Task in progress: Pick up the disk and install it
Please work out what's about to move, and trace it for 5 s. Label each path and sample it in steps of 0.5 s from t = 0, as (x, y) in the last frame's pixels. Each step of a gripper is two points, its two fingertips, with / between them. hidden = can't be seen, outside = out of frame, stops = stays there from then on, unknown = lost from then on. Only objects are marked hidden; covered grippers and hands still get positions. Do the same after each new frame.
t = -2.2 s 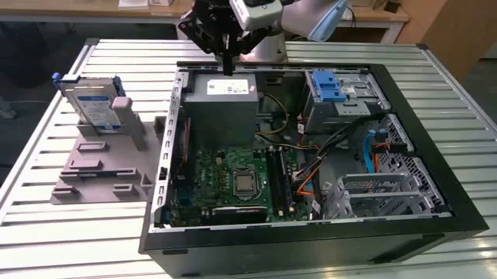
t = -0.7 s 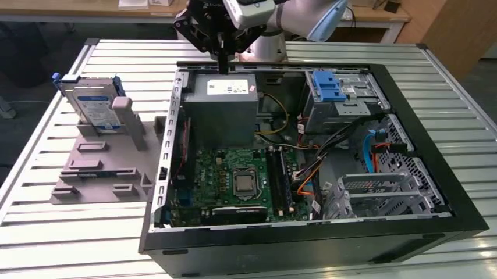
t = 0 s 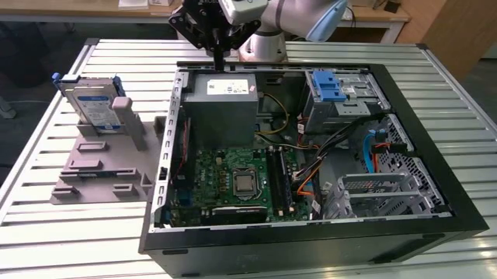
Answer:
gripper: (222, 68)/(221, 68) (219, 66)/(219, 66) (216, 65)/(216, 65) (213, 64)/(212, 64) (208, 64)/(208, 64) (206, 64)/(205, 64) (203, 64)/(203, 64) (201, 63)/(200, 63) (200, 63)/(199, 63) (199, 63)/(199, 63) (194, 63)/(194, 63)

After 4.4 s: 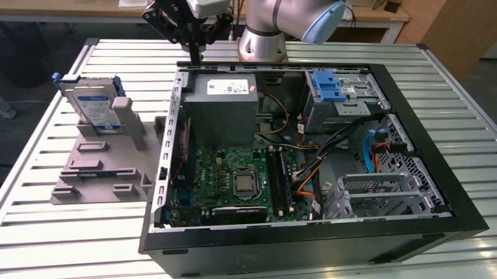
gripper: (199, 63)/(199, 63) (195, 63)/(195, 63) (189, 63)/(188, 63) (182, 62)/(182, 62) (177, 62)/(176, 62) (172, 62)/(171, 62) (167, 62)/(167, 62) (161, 61)/(161, 61) (156, 61)/(156, 61) (153, 60)/(153, 60) (150, 60)/(150, 60)

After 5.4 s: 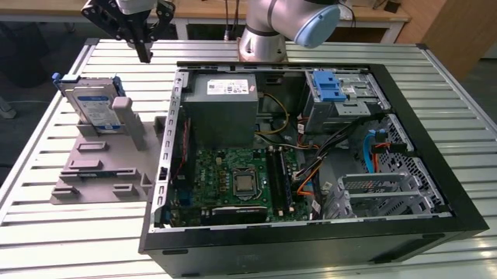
gripper: (149, 60)/(149, 60) (146, 60)/(145, 60) (139, 59)/(139, 59) (138, 59)/(137, 59) (131, 59)/(130, 59) (123, 59)/(123, 59) (117, 59)/(117, 59) (110, 59)/(110, 59) (104, 59)/(103, 59) (97, 60)/(97, 60) (97, 60)/(96, 60)

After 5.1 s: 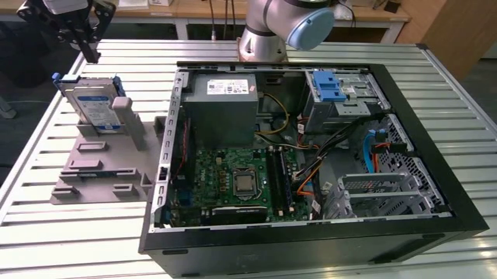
gripper: (97, 60)/(96, 60) (93, 61)/(92, 61) (86, 61)/(86, 61) (80, 62)/(80, 62) (75, 63)/(74, 63) (69, 63)/(68, 63) (65, 63)/(65, 63) stops

